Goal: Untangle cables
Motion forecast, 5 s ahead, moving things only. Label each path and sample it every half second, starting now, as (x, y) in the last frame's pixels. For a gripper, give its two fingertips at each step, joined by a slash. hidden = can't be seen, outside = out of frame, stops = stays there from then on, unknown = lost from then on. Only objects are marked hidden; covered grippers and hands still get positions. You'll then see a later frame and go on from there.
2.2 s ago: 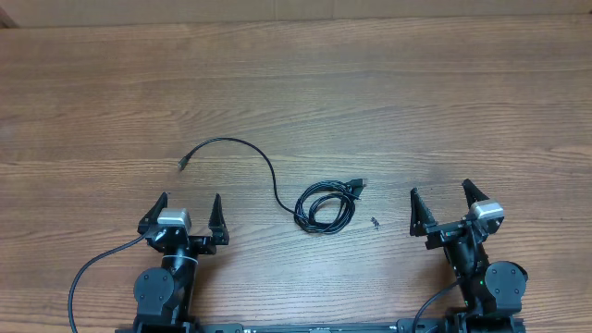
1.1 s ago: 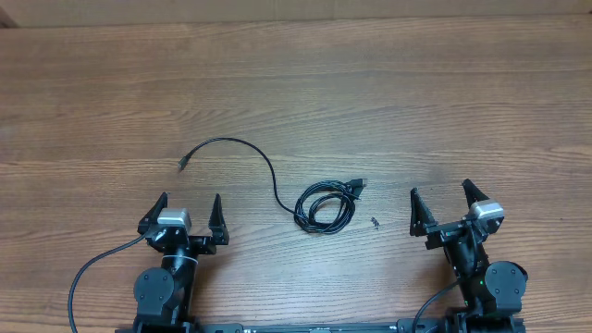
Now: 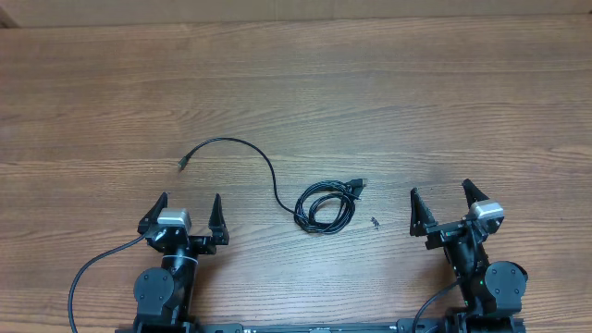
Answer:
robot's left gripper: (168, 195)/(217, 196) (169, 195)/(217, 196) (178, 195)/(226, 200) (178, 205)/(226, 211) (181, 210)/(230, 218) (185, 202)/(234, 211) (195, 190)/(242, 205) (226, 187)/(269, 211) (228, 189)/(270, 211) (232, 191)/(272, 212) (233, 185)/(273, 206)

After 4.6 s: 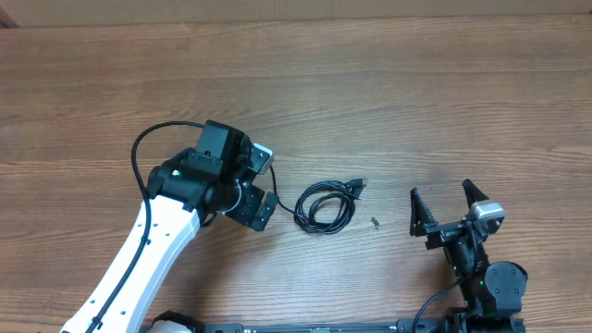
robot's left gripper: (232, 191)/(272, 211) (234, 184)/(274, 205) (235, 180)/(275, 201) (236, 177)/(276, 197) (238, 169)/(278, 190) (240, 164)/(280, 185) (251, 172)/(288, 192) (266, 174)/(300, 200) (269, 172)/(303, 198) (285, 179)/(314, 204) (287, 180)/(315, 204)

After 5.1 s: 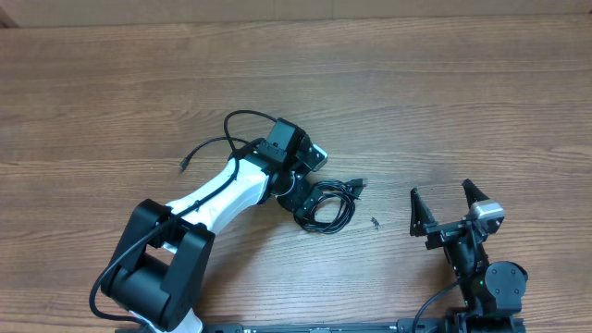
black coiled cable bundle: (307, 195) (306, 194) (305, 193) (304, 192) (302, 190) (299, 187) (298, 186) (296, 181) (295, 165) (297, 151) (299, 147)
robot's left gripper: (288, 180)/(315, 203) (289, 181)/(314, 202) (290, 182)/(313, 202) (291, 183)/(312, 201) (295, 186)/(309, 198) (300, 190)/(304, 194) (302, 192)/(302, 192) (301, 192)/(301, 192) (312, 162)/(312, 162) (314, 147)/(314, 147) (313, 136)/(313, 136)

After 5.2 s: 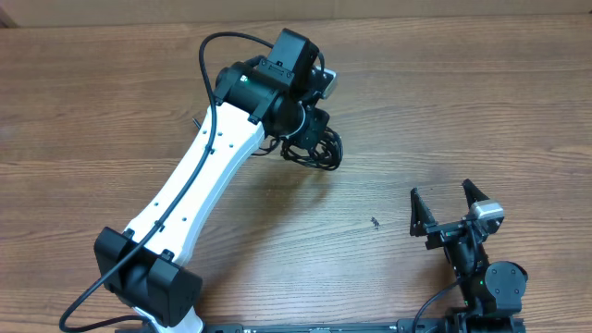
black coiled cable bundle: (300, 146) (317, 152) (327, 160) (334, 165) (337, 166) (341, 180) (347, 203) stops
robot's left gripper: (315, 135)/(315, 135) (332, 137)/(332, 137) (348, 144)/(348, 144) (352, 144)/(352, 144) (354, 143)/(354, 142) (355, 143)/(355, 143) (347, 147)/(356, 144) (316, 155)/(353, 162) (313, 170)/(351, 177) (325, 184)/(359, 194) (314, 187)/(348, 198)
robot's right gripper: (416, 191)/(463, 181) (418, 197)/(466, 186) (410, 193)/(452, 183) (390, 180)/(426, 170) (380, 183)/(398, 173) (385, 175)/(410, 171) (391, 186)/(429, 169) (417, 176)/(464, 175) stops

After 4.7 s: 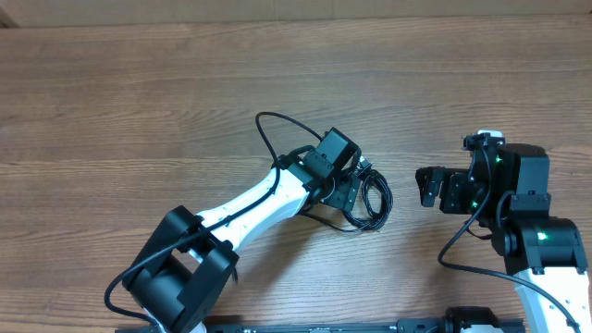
black coiled cable bundle: (348, 203) (348, 203) (339, 203) (338, 205) (332, 198) (330, 190) (329, 180) (331, 171) (335, 164) (341, 159) (353, 153)
robot's left gripper: (317, 184)/(352, 194) (315, 188)/(351, 199) (329, 194)/(338, 197) (334, 196)/(334, 196) (336, 186)/(336, 186) (333, 174)/(333, 174) (336, 156)/(336, 156) (336, 146)/(336, 146) (336, 145)/(336, 145) (338, 133)/(338, 133) (351, 119)/(351, 119)
robot's right gripper: (420, 175)/(467, 176) (420, 176)/(467, 177) (420, 178)/(467, 180) (420, 178)/(467, 180) (420, 178)/(467, 180) (419, 178)/(467, 180) (420, 178)/(467, 180) (416, 179)/(463, 182) (405, 179)/(448, 179) (387, 170)/(423, 161) (386, 166)/(418, 156)

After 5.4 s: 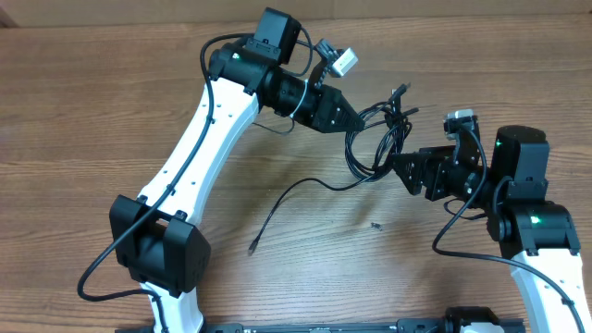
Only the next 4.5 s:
black coiled cable bundle: (362, 149) (368, 153) (372, 159) (339, 146) (319, 137) (344, 146) (361, 149) (379, 154) stops
robot's left gripper: (364, 126)/(364, 126) (384, 133)/(384, 133) (371, 125)/(371, 125) (356, 121)/(356, 121) (327, 108)/(327, 108) (359, 110)/(359, 110) (376, 112)/(376, 112) (397, 121)/(397, 121) (408, 125)/(408, 125) (408, 124)/(408, 124)
robot's right gripper: (392, 159)/(418, 152) (399, 154)/(412, 152) (403, 161)/(408, 161) (391, 164)/(395, 163) (382, 166)/(392, 160) (398, 159)/(412, 155) (400, 156)/(414, 152) (400, 153)/(413, 150) (398, 143)/(406, 140) (397, 148)/(398, 147)

